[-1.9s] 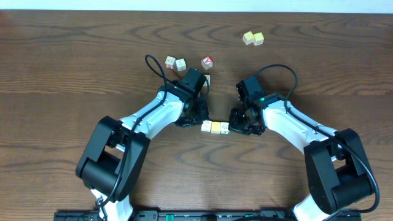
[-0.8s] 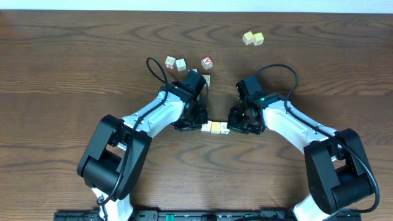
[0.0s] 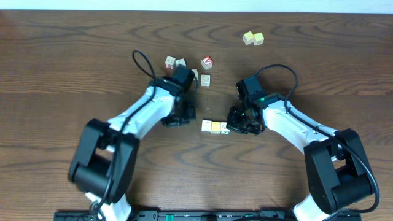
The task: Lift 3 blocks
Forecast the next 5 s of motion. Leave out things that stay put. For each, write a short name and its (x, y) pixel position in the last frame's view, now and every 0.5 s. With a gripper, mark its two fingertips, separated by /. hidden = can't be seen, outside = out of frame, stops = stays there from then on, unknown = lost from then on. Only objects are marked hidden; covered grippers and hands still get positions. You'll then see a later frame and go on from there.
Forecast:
robot's left gripper: (185, 122)/(185, 122) (207, 112)/(208, 112) (208, 116)/(209, 116) (207, 118)/(208, 118) (206, 119)/(207, 119) (207, 118)/(208, 118) (210, 119)/(211, 119) (211, 120)/(212, 120) (193, 109)/(194, 109) (188, 125)/(189, 125) (195, 127)/(195, 126)

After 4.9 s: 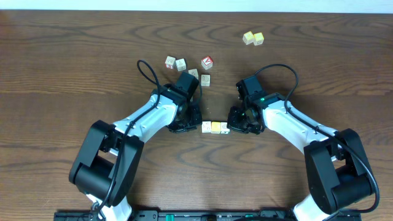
yellow wooden block: (216, 128) (216, 128) (216, 128) (215, 127) (213, 128) (211, 126) (212, 125) (212, 124) (212, 121) stops
white block with green side: (225, 128) (225, 128) (225, 128) (223, 127) (222, 127) (221, 125) (221, 124) (221, 123) (222, 120) stops
robot's right gripper: (233, 127)/(233, 127) (233, 127)/(233, 127) (232, 127)/(232, 127) (229, 126)/(229, 126) (226, 125)/(226, 125) (226, 121)/(226, 121) (226, 122)/(226, 122) (226, 120)/(226, 120) (227, 117)/(227, 117) stops

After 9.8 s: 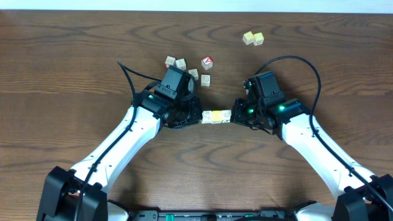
white wooden block: (206, 117) (206, 117) (206, 117) (206, 117) (206, 117) (206, 120) (206, 123) (206, 125) stops
yellow wooden block: (216, 117) (216, 117) (216, 117) (216, 117) (216, 118) (216, 120) (215, 122) (215, 124) (215, 124) stops
white block with green side: (226, 116) (226, 116) (226, 116) (226, 118) (225, 119) (225, 120) (224, 122) (224, 123) (224, 123) (224, 125) (223, 127)
robot's left gripper: (201, 117)/(202, 117) (201, 117)/(202, 117) (201, 117)/(202, 116) (201, 115)/(202, 115) (201, 116)/(202, 116) (200, 122)/(201, 122) (201, 125)/(201, 125) stops
robot's right gripper: (231, 115)/(231, 115) (231, 114)/(231, 114) (230, 114)/(230, 114) (230, 114)/(230, 114) (229, 117)/(229, 117) (229, 120)/(229, 120) (229, 121)/(229, 121) (229, 121)/(229, 121) (229, 120)/(229, 120) (228, 119)/(228, 119) (229, 126)/(229, 126)

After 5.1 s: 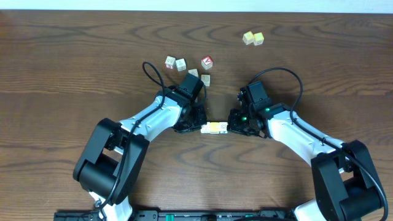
robot's left gripper: (200, 127)/(201, 126) (200, 126)/(201, 126) (201, 127)/(202, 127) (198, 128)/(199, 128) (182, 123)/(183, 123) (144, 117)/(167, 109) stops
robot's right gripper: (229, 126)/(229, 126) (229, 128)/(229, 128) (230, 126)/(230, 126) (232, 128)/(232, 128) (246, 131)/(247, 131) (258, 149)/(292, 155) (260, 151)/(294, 158) (274, 116)/(306, 117) (280, 125)/(314, 119) (274, 127)/(307, 119) (279, 127)/(312, 124)

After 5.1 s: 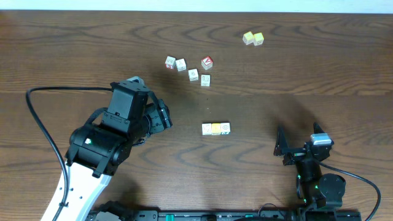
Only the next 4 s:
robot's left gripper: (143, 117)/(167, 109) (142, 119)/(166, 111) (119, 133)/(143, 128) (114, 127)/(140, 130) (119, 122)/(145, 128) (115, 124)/(140, 127) stops

